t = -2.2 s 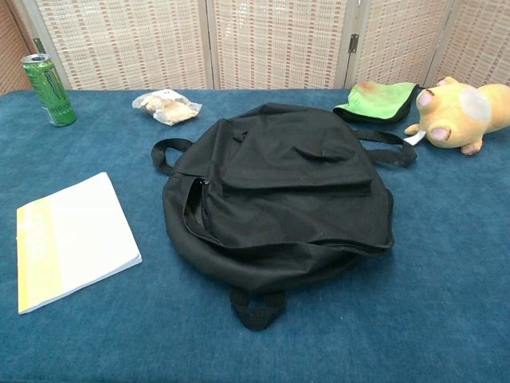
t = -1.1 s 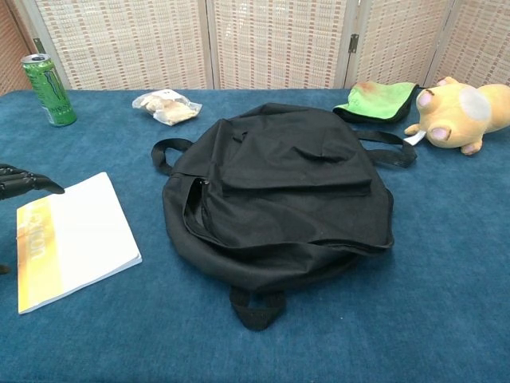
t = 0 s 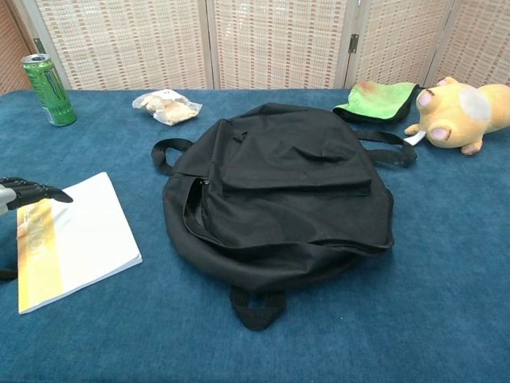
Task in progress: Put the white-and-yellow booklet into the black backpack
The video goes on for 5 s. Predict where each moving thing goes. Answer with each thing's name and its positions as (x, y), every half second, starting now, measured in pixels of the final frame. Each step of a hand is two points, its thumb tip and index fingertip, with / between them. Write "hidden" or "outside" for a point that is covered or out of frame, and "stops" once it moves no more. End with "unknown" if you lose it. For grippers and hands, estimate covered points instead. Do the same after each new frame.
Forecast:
white-and-yellow booklet: (73, 239) (89, 235) (98, 218) (104, 207) (107, 200) (105, 199) (88, 184) (82, 167) (84, 150) (86, 156) (87, 154)
left hand: (21, 274)/(73, 200) (45, 266)/(80, 209) (65, 240)/(88, 198) (78, 223)/(92, 197) (85, 213)/(91, 196) (85, 210)/(80, 202) (58, 196)/(49, 189) (31, 179)/(19, 169) (18, 162)/(5, 150) stops
right hand: outside outside outside outside outside outside outside (463, 245)/(406, 168) (385, 255)/(340, 188) (353, 243)/(314, 189) (341, 223)/(306, 186)

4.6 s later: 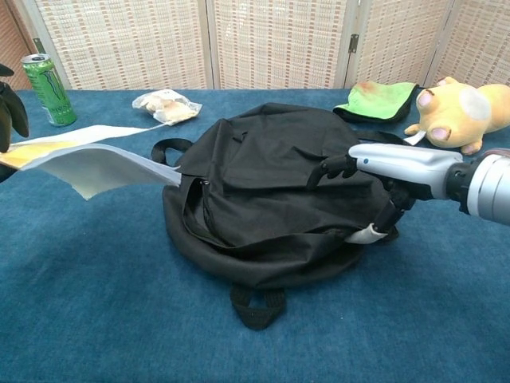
white-and-yellow booklet: (86, 158) (87, 153) (87, 153) (89, 155) (92, 155) (119, 155) (193, 144) (261, 150) (301, 160) (291, 173) (268, 172)
black backpack: (277, 198) (275, 195) (274, 196) (274, 197) (273, 197) (275, 184) (273, 168) (271, 162) (270, 160) (269, 157) (266, 153)
left hand: (19, 164)/(3, 152) (20, 164)/(4, 152) (20, 163)/(4, 151) (23, 165)/(7, 153) (23, 162)/(6, 150) (50, 169)/(37, 153) (113, 152)/(104, 135) (195, 154)/(184, 140) (244, 160)/(235, 147) (245, 188)/(241, 174) (227, 191)/(216, 181)
right hand: (346, 239)/(308, 188) (339, 217)/(305, 185) (346, 207)/(311, 182) (341, 207)/(312, 191) (313, 176)/(299, 162) (303, 106)/(303, 82) (286, 65)/(293, 42) (279, 53)/(287, 30) (274, 47)/(283, 25) (268, 44)/(277, 21) (261, 40)/(270, 17)

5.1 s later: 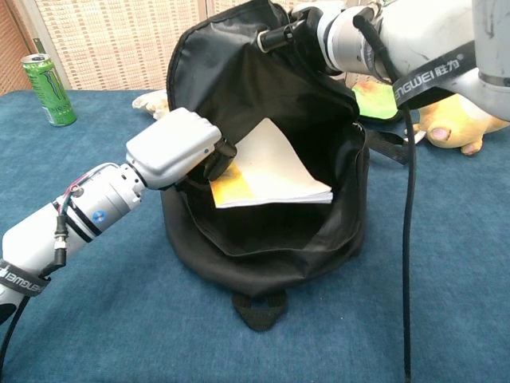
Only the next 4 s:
white-and-yellow booklet: (265, 171) (256, 176) (258, 179) (260, 194) (262, 200) stops
black backpack: (265, 152) (261, 148) (261, 146) (262, 148) (264, 150) (266, 173) (268, 194) stops
left hand: (225, 189)/(211, 180) (219, 189)/(207, 183) (215, 198)/(222, 172) (214, 199)/(236, 143) (190, 192)/(215, 120) (101, 178)/(121, 105) (29, 169)/(45, 98) outside outside
right hand: (260, 39)/(269, 16) (259, 37)/(269, 15) (265, 39)/(274, 17) (272, 40)/(280, 18) (279, 45)/(288, 23) (276, 77)/(274, 46) (269, 106)/(256, 66) outside outside

